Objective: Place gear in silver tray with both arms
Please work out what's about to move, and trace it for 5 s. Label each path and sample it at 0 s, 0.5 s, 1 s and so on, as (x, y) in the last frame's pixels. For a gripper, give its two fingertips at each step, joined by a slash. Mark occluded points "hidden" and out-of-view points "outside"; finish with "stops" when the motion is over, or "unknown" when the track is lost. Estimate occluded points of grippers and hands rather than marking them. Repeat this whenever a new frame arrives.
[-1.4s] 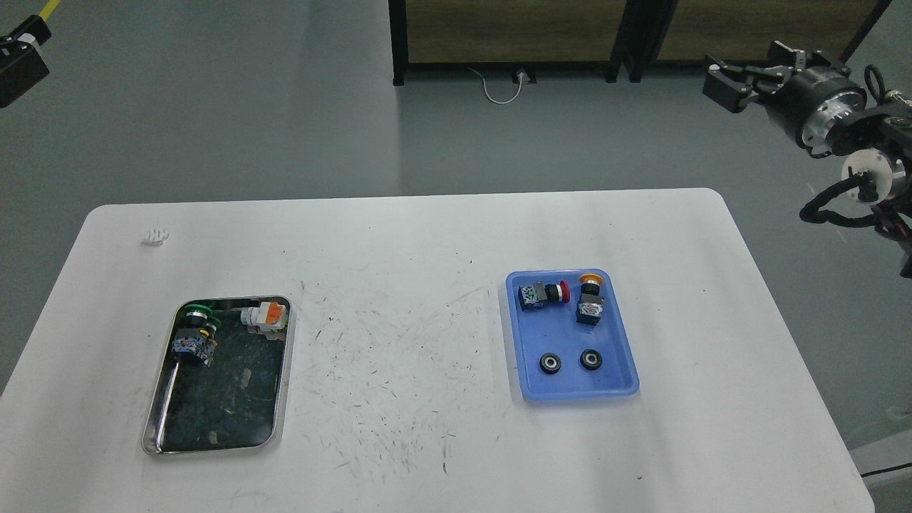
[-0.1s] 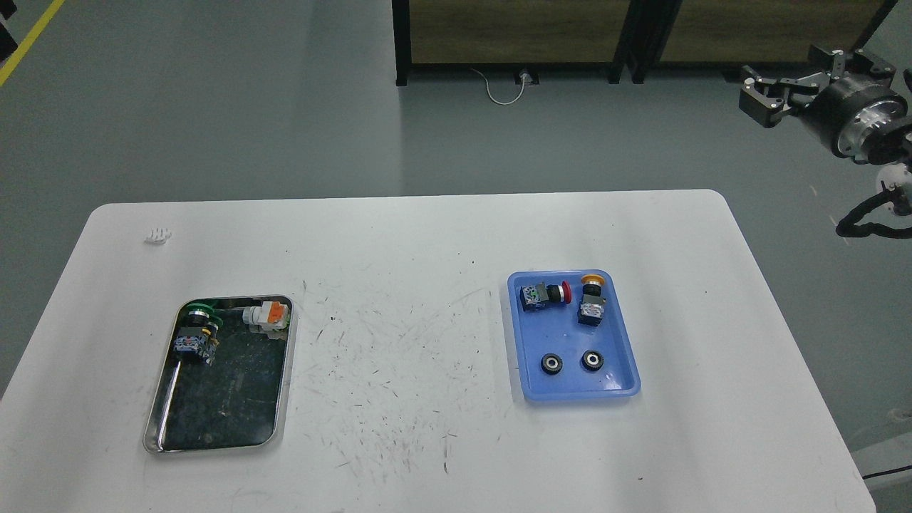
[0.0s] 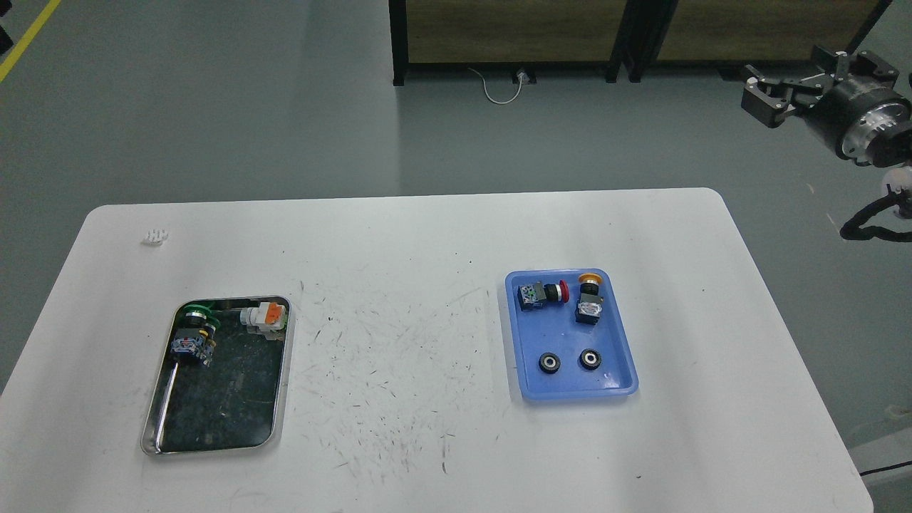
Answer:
robot's left gripper: outside outside outside/(31, 119) (3, 86)/(42, 153) outside/(35, 149) outside/(30, 150) outside/(26, 152) outside/(18, 151) outside/(15, 150) outside/(13, 150) outside/(5, 149)
robot's right gripper: (814, 14)/(797, 77) outside/(813, 44) (788, 19)/(775, 80) (650, 129)/(658, 177) (598, 227)/(623, 265) (582, 286)/(615, 316) (570, 316)/(607, 343) (564, 317)/(601, 342) (571, 320)/(607, 344) (574, 321)/(604, 341) (573, 329)/(595, 344)

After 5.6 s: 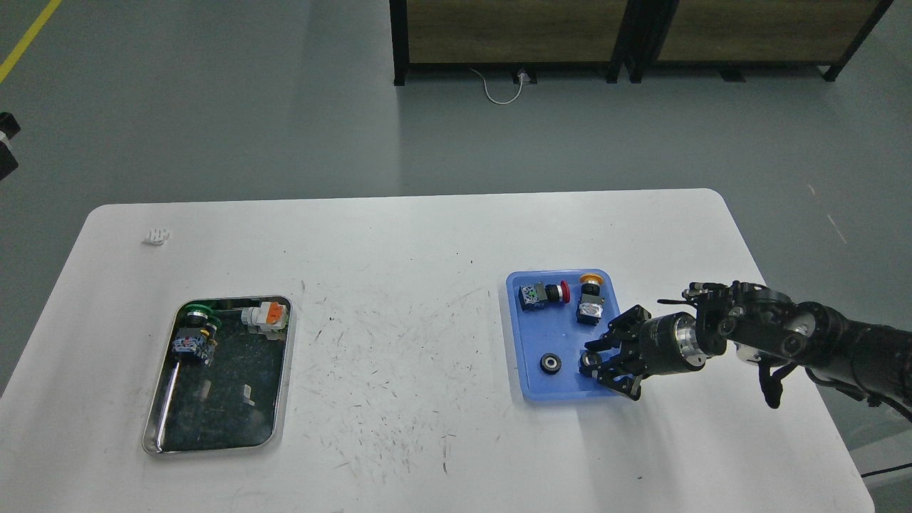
small black gear: (590, 361) (594, 358) (562, 311) (485, 323) (434, 366) (423, 388) (418, 400) stops
robot's left gripper: outside outside outside outside outside outside/(7, 165) outside/(5, 166) outside/(2, 165) outside (46, 115)/(75, 176) (277, 247)/(281, 293)
robot's right gripper: (579, 333)/(594, 343) (585, 334)/(595, 341) (558, 284)/(567, 291) (471, 298)/(481, 304) (420, 339)/(431, 344) (400, 378)/(412, 382) (392, 372)/(418, 379) (380, 331)/(415, 345) (527, 124)/(547, 167) outside/(731, 11) outside

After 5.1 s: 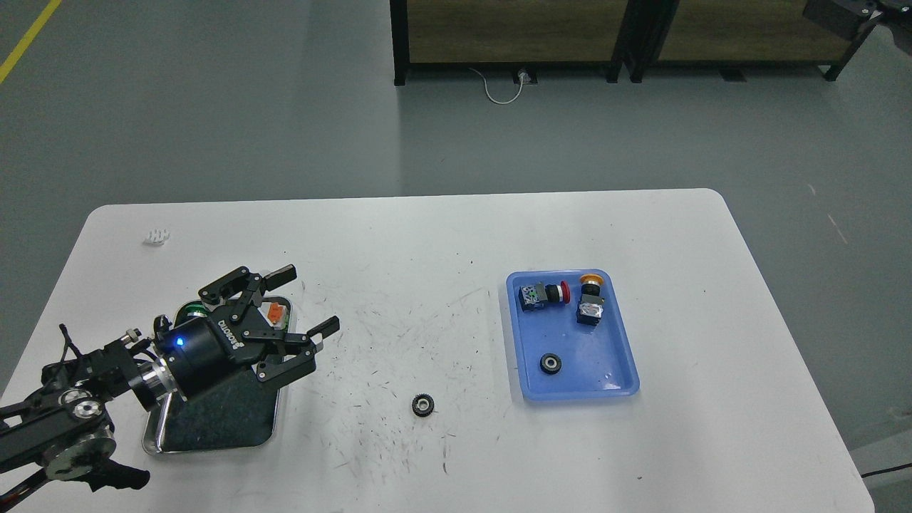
small black gear: (423, 405) (423, 405) (423, 405) (423, 405) (423, 405) (423, 405) (423, 406) (427, 406) (390, 378) (287, 320) (239, 366)
robot's left gripper: (320, 275)/(320, 318) (418, 344)/(405, 378) (452, 378)/(431, 407) (447, 378)/(426, 406) (440, 384)/(422, 412) (442, 386)/(430, 405) (443, 400)/(431, 420) (441, 402)/(435, 412) (430, 359)/(425, 369) (305, 305)/(302, 316) (252, 357)/(247, 370)
robot's right gripper: outside outside outside outside outside outside outside outside outside outside outside/(794, 2)

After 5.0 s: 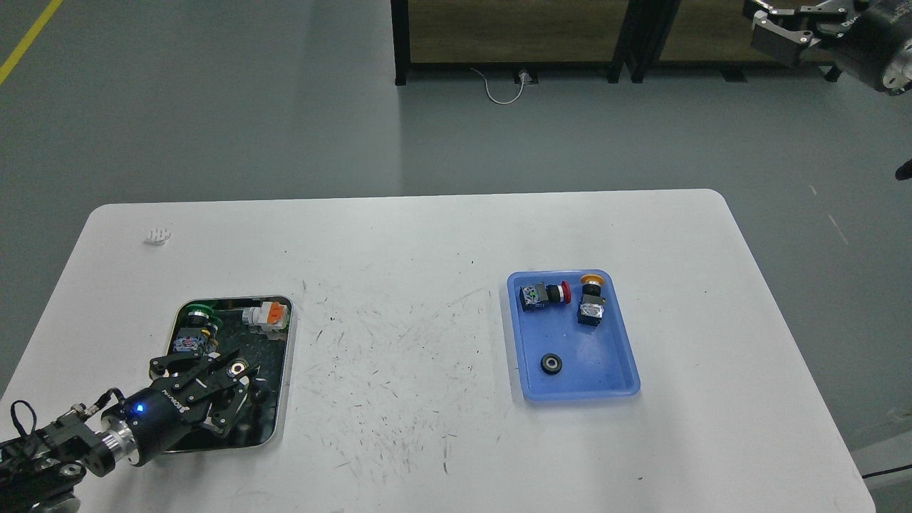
small black gear: (238, 368) (211, 386) stops
robot's left gripper: (250, 358)/(246, 371) (223, 368)/(216, 391) (210, 352)/(202, 394) (137, 249)/(144, 296) (94, 170)/(108, 222) (78, 163)/(92, 217) (65, 162)/(80, 215) (64, 160)/(78, 214) (63, 160)/(77, 214) (61, 159)/(75, 213) (54, 158)/(68, 212)
robot's right gripper: outside/(793, 2) outside/(777, 4) outside/(762, 19) (638, 99)/(652, 149) (565, 251)/(597, 283) (541, 312)/(579, 335) (533, 322)/(571, 343) (523, 323)/(560, 341) (528, 322)/(560, 339) (530, 334)/(551, 344) (542, 340)/(553, 345)

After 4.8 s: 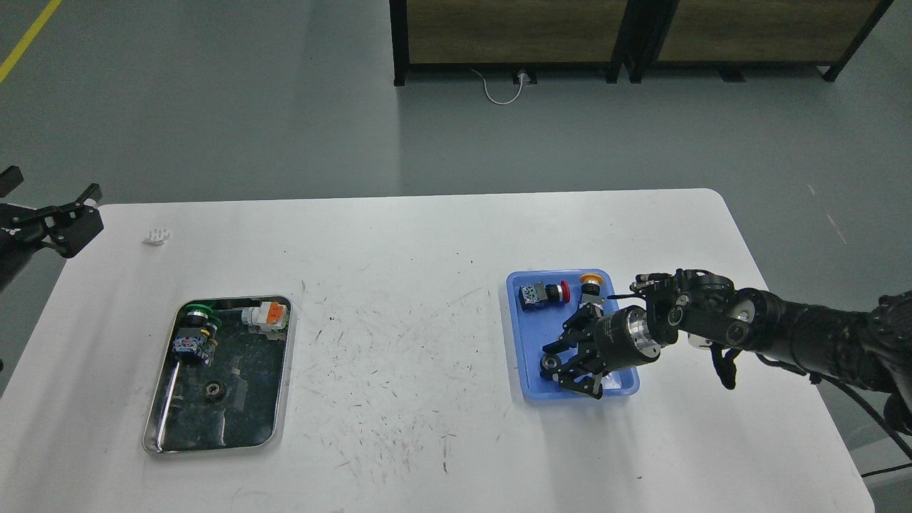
small black gear: (550, 363) (552, 342) (481, 351) (434, 378) stops
robot's left gripper: (59, 159)/(73, 213) (52, 158)/(66, 212) (51, 160)/(65, 214) (53, 160)/(67, 214) (52, 160)/(66, 214) (54, 158)/(68, 212) (155, 169)/(164, 220) (329, 247)/(326, 291) (408, 319)/(395, 360) (446, 336)/(428, 375) (441, 350)/(423, 387)
robot's right gripper: (537, 339)/(550, 346) (550, 324)/(560, 330) (473, 322)/(485, 327) (406, 364)/(419, 367) (410, 350)/(433, 354) (402, 330)/(438, 338) (476, 166)/(506, 194) (603, 45)/(625, 86) (621, 33)/(643, 75) stops

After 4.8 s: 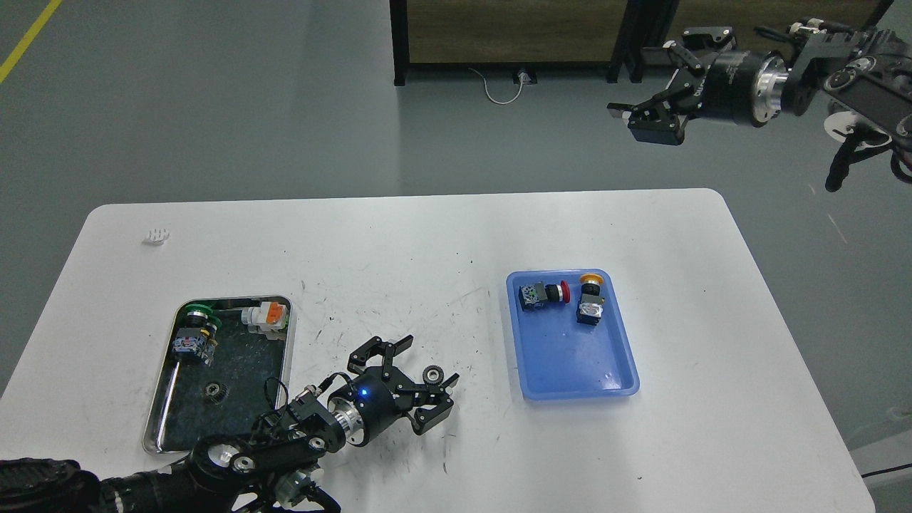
small black gear: (432, 376) (432, 376) (432, 375) (427, 351) (383, 340) (315, 348) (252, 359) (259, 373) stops
robot's left gripper: (442, 346)/(424, 383) (438, 355)/(418, 391) (436, 365)/(427, 381) (442, 365)/(434, 376) (383, 307)/(376, 321) (266, 317)/(259, 332) (261, 347)/(253, 365) (276, 333)/(261, 368) (154, 178)/(155, 229) (56, 6)/(83, 80) outside/(51, 8)
robot's right gripper: (623, 35)/(645, 77) (623, 34)/(645, 75) (623, 34)/(646, 76) (624, 37)/(647, 78) (629, 37)/(652, 78) (627, 38)/(650, 80) (617, 38)/(641, 79) (626, 32)/(649, 75) outside outside outside

